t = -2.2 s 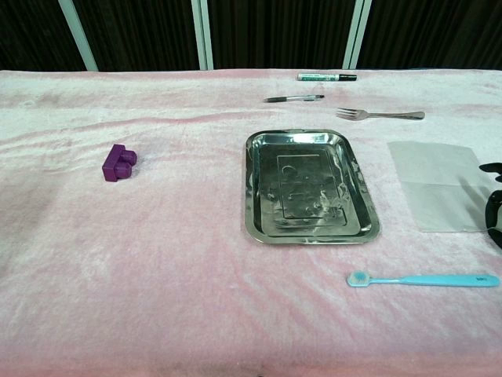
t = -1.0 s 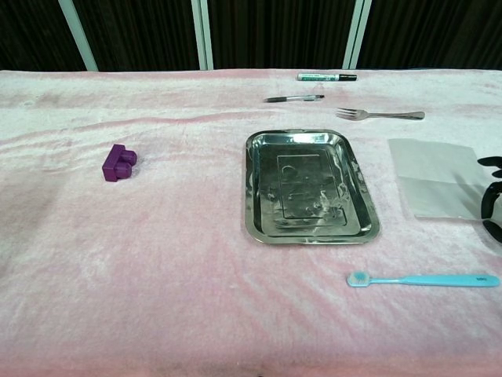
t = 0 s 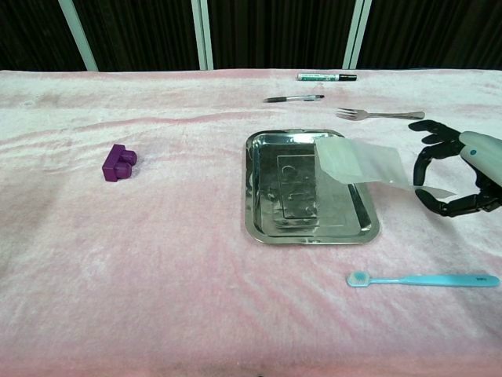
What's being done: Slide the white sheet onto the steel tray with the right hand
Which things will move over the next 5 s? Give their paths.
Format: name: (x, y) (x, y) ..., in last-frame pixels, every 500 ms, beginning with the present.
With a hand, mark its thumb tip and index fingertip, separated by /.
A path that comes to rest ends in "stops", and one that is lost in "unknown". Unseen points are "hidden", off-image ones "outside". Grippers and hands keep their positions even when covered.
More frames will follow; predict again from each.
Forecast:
white paper sheet: (370, 164) (351, 167) (333, 171) (325, 175) (317, 173) (310, 172) (313, 176) (313, 177) (308, 173) (308, 175) (310, 178)
black and silver robot hand: (417, 191)/(418, 184) (398, 196)/(399, 188) (380, 195)/(380, 188) (364, 201)/(364, 194) (347, 204)/(347, 198) (339, 205)/(339, 199) (344, 211)/(344, 204) (341, 213)/(341, 207) (335, 211)/(335, 205) (337, 213)/(337, 207) (338, 216)/(328, 206)

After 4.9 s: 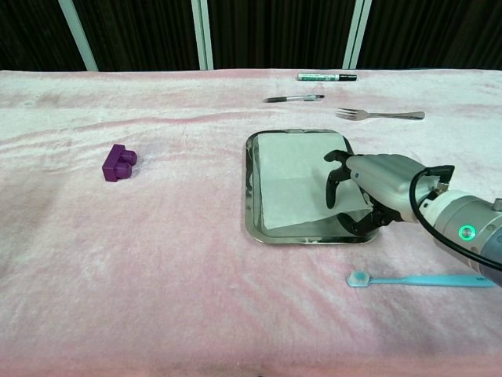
black and silver robot hand: (339, 215)/(330, 207) (336, 220)/(321, 204) (334, 215)/(317, 194) (330, 199)/(308, 152) (318, 199)/(296, 149) (310, 204)/(287, 155) (310, 210)/(286, 162) (311, 216)/(287, 169) (312, 219)/(287, 172) (312, 213)/(287, 164) (323, 184)/(298, 133)

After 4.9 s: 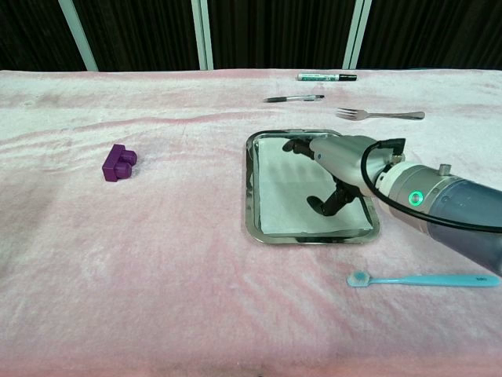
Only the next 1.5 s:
black and silver robot hand: (309, 199)/(285, 149) (351, 156)/(325, 101) outside outside

